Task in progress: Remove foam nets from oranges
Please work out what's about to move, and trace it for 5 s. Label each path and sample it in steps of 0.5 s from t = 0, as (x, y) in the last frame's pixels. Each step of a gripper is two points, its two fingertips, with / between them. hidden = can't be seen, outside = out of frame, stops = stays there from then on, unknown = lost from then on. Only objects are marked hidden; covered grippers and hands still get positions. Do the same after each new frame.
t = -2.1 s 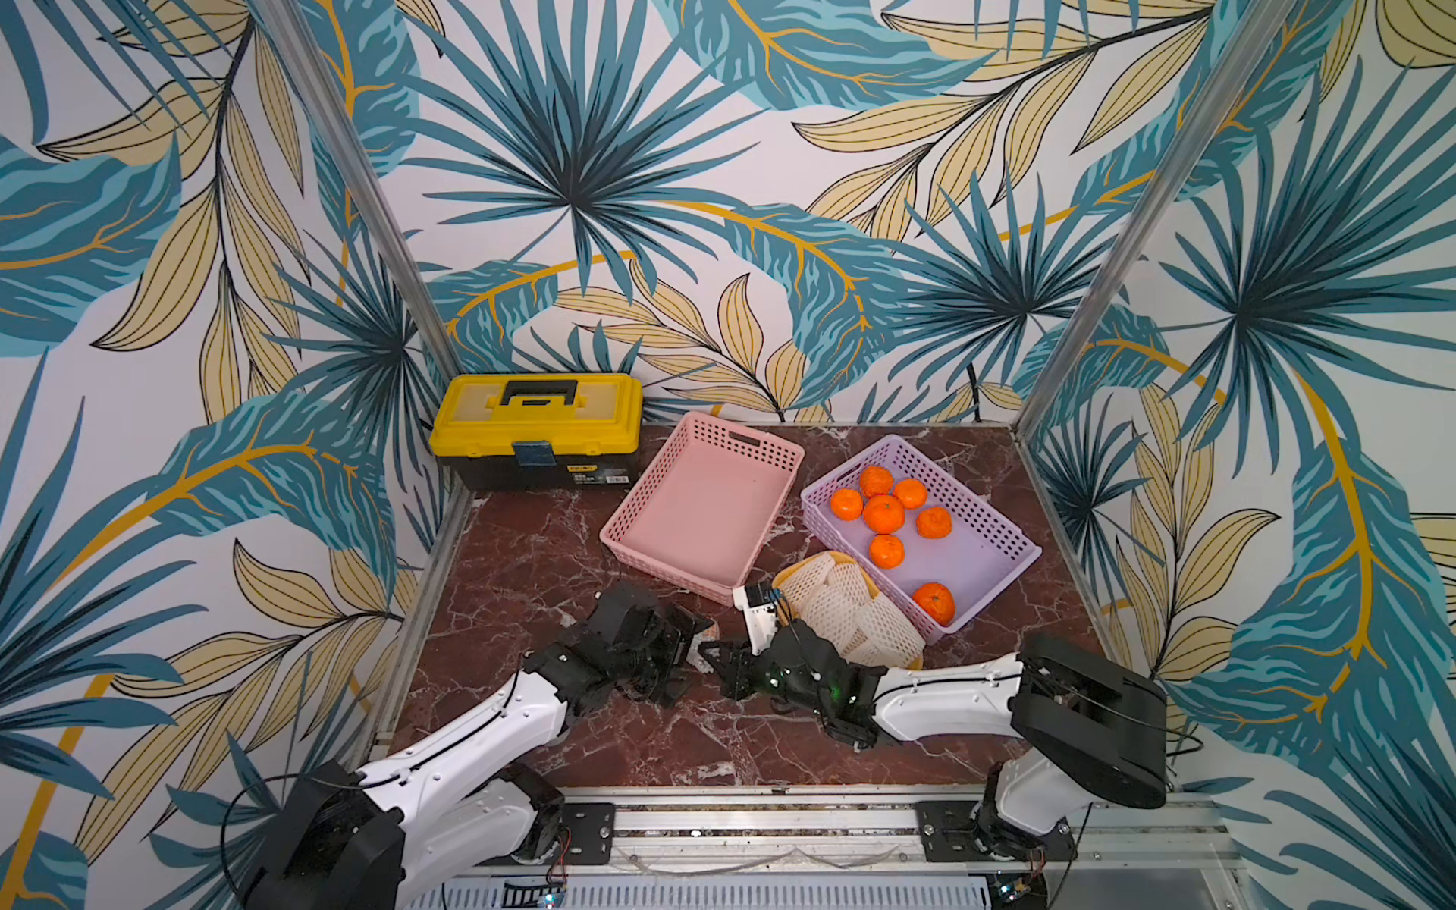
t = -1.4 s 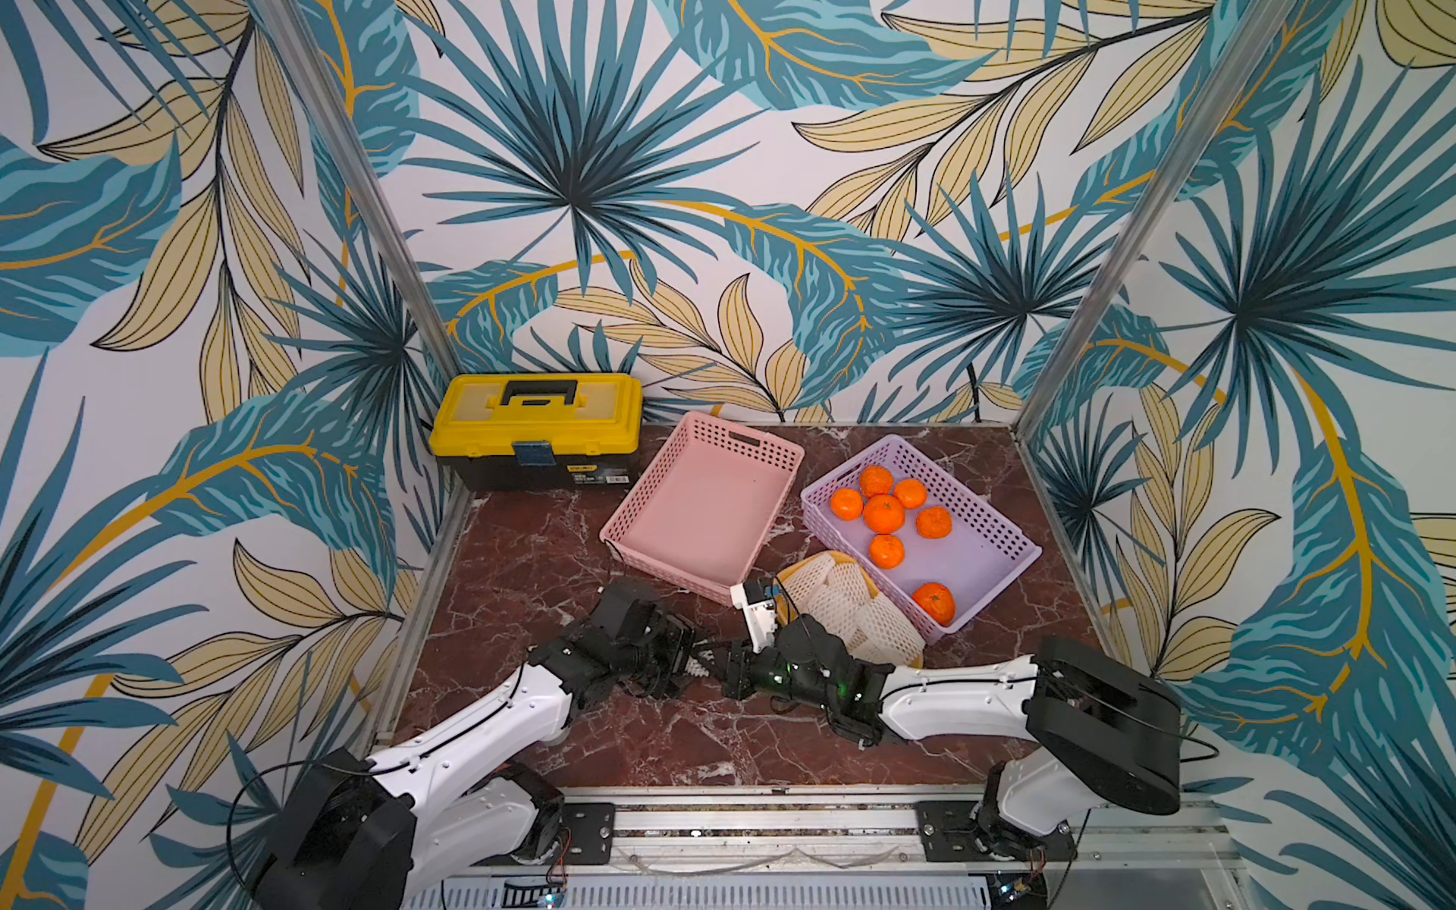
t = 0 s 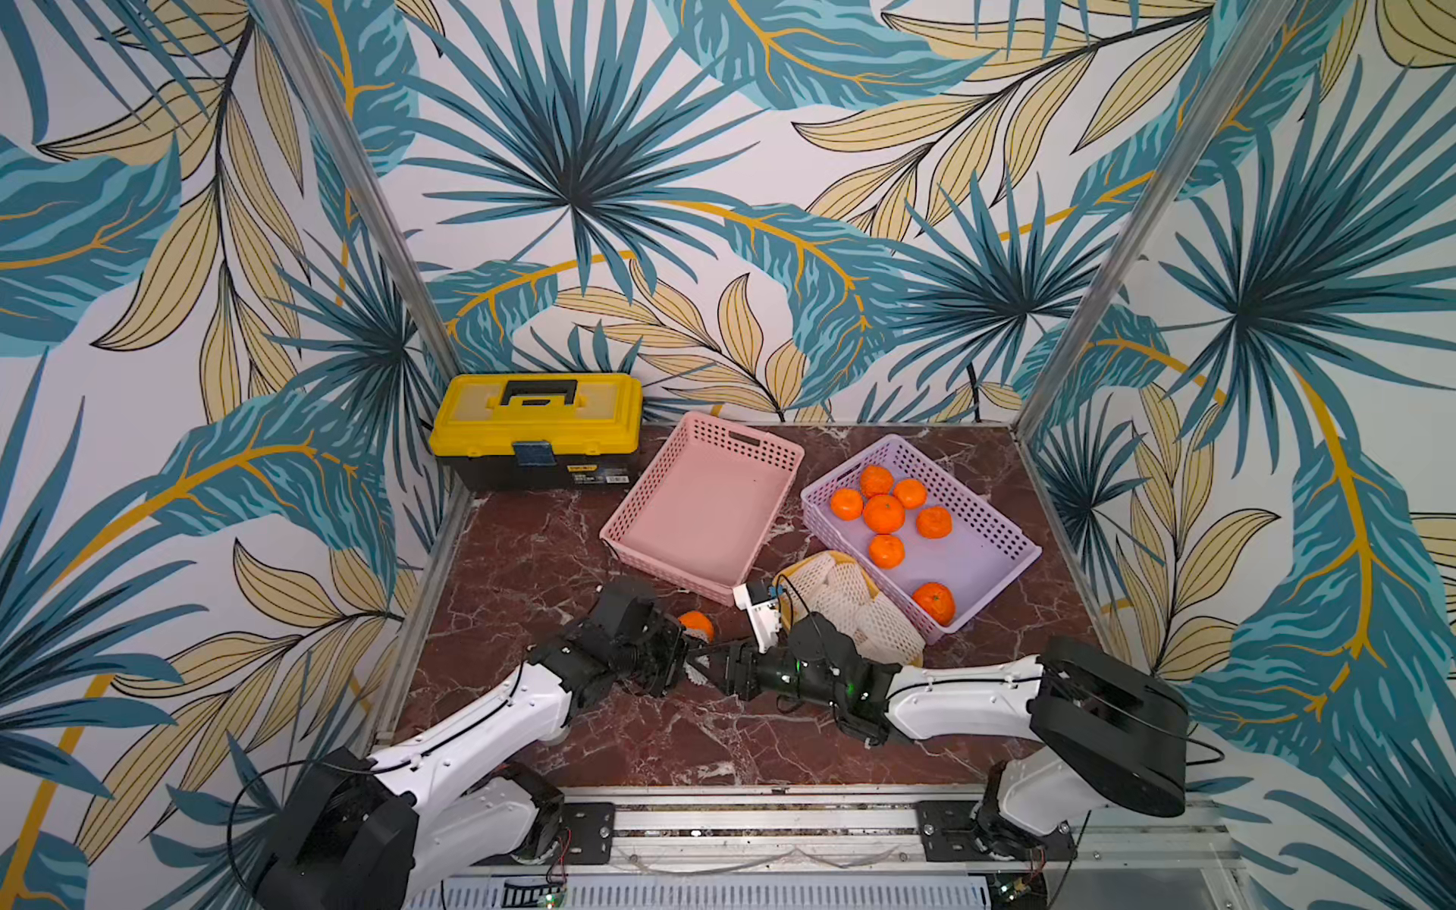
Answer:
white foam net: (696, 664) (696, 664) (697, 661) (724, 636) (783, 602) (834, 612) (835, 623) (827, 635) (791, 663) (759, 684) (740, 691)
left gripper: (705, 642)/(678, 682) (705, 642)/(676, 682) (707, 636)/(676, 685) (722, 603)/(679, 673) (743, 564)/(685, 644) (746, 562)/(685, 637) (746, 568)/(685, 645) (744, 576)/(685, 649) (743, 581)/(684, 651) (735, 584)/(680, 651) (679, 557)/(642, 612)
right gripper: (689, 657)/(707, 678) (689, 657)/(707, 678) (696, 657)/(711, 677) (732, 635)/(744, 654) (802, 605)/(811, 622) (845, 610)/(857, 630) (854, 640)/(877, 679) (860, 647)/(883, 688) (851, 657)/(875, 694) (805, 681)/(824, 711) (745, 676)/(759, 714)

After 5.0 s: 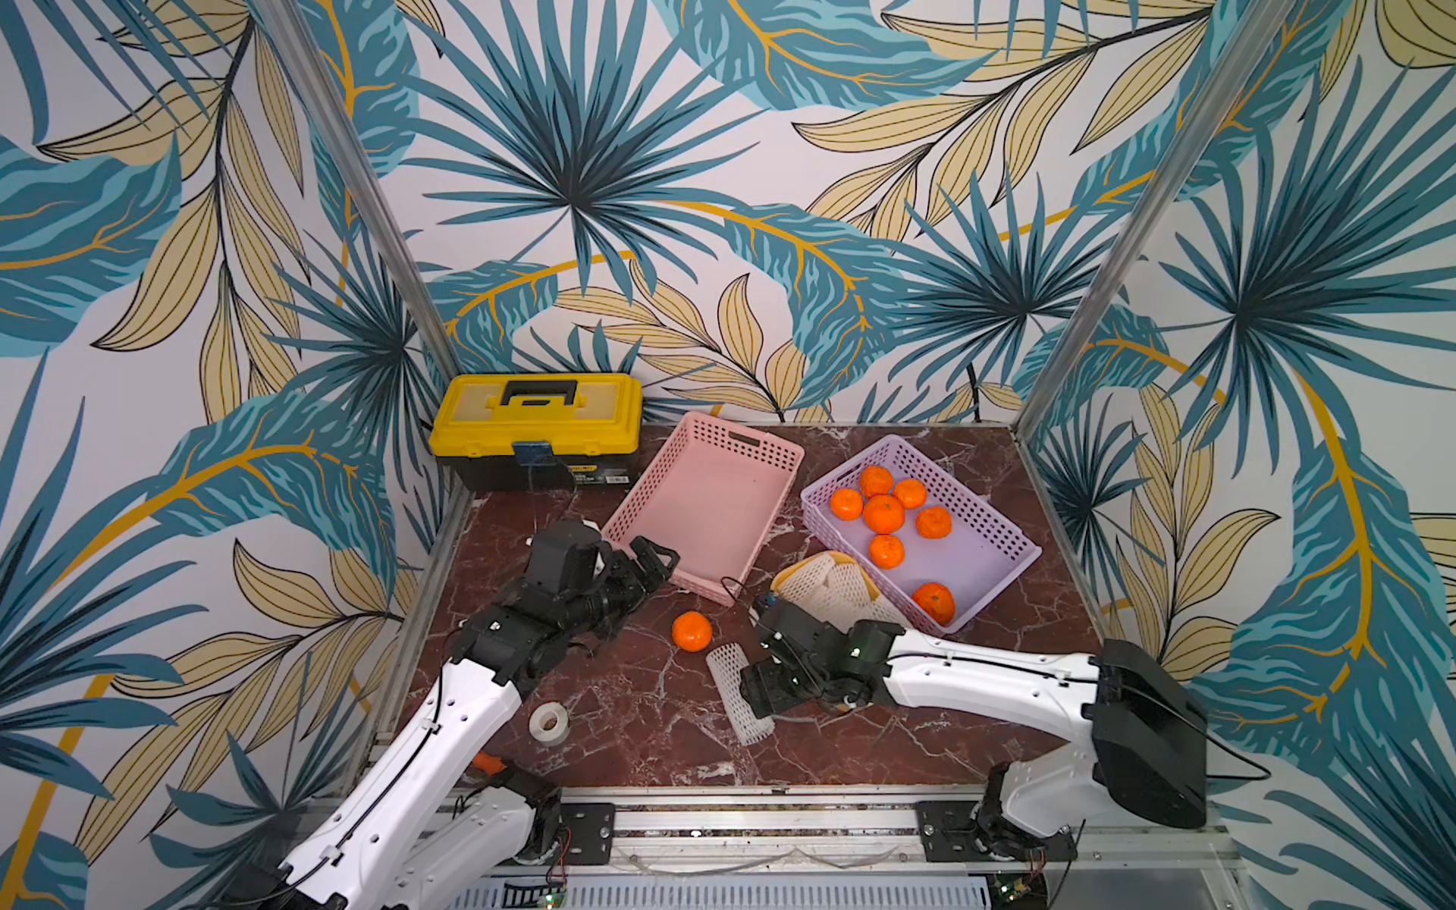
white foam net: (739, 692) (782, 676) (825, 661) (852, 656) stops
left gripper: (676, 555)/(639, 610) (658, 556)/(626, 605) (640, 557)/(612, 601) (630, 557)/(605, 598) (630, 557)/(605, 598) (631, 558)/(606, 598) (632, 560)/(607, 598) (632, 559)/(607, 598) (617, 552)/(607, 593) (601, 544)/(607, 587) (601, 545)/(610, 586)
right gripper: (742, 676)/(755, 714) (783, 667)/(796, 707) (824, 658)/(837, 700) (853, 650)/(867, 693) (840, 644)/(860, 687) (834, 643)/(855, 686) (835, 646)/(853, 687) (831, 637)/(853, 680) (753, 630)/(771, 671) (675, 624)/(689, 662) (661, 614)/(675, 657)

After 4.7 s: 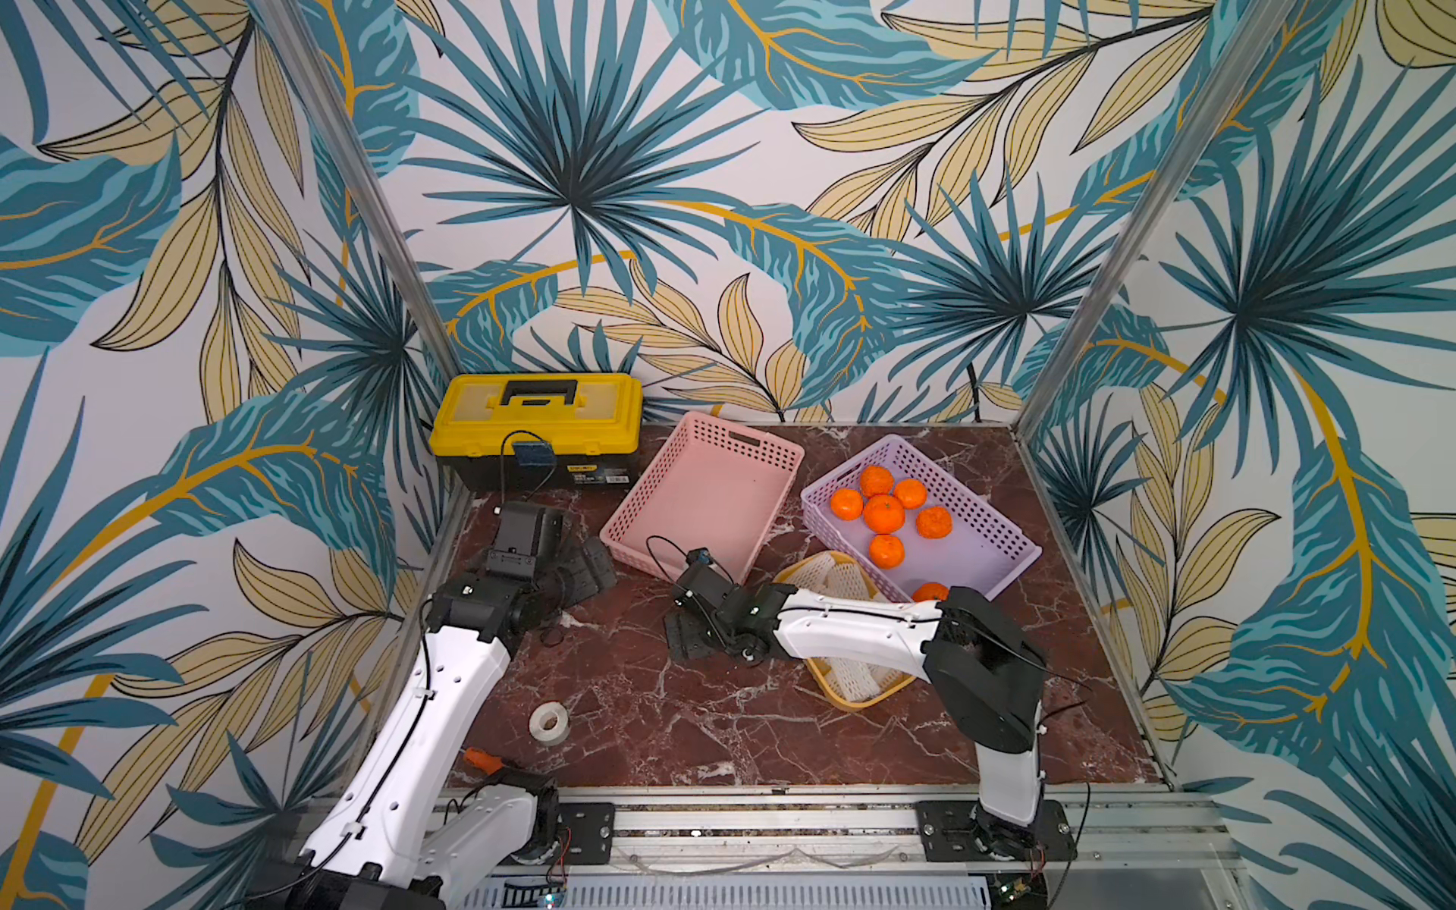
orange: hidden hidden (764, 562) hidden (951, 546) (974, 571) hidden hidden hidden hidden hidden
left gripper: (601, 544)/(610, 585) (601, 546)/(610, 587) (601, 546)/(608, 590) (599, 546)/(606, 593) (598, 544)/(605, 592) (584, 542)/(594, 587) (553, 537)/(568, 576) (529, 512)/(555, 550) (544, 534)/(559, 571) (568, 547)/(580, 579) (585, 546)/(594, 584)
right gripper: (667, 621)/(678, 660) (658, 610)/(673, 655) (725, 571)/(737, 613) (886, 532)/(901, 563) (947, 514)/(967, 556) (945, 505)/(960, 553) (918, 500)/(916, 542) (913, 521)/(903, 564) (939, 548)/(926, 585) (942, 545)/(930, 579) (928, 552)/(919, 590)

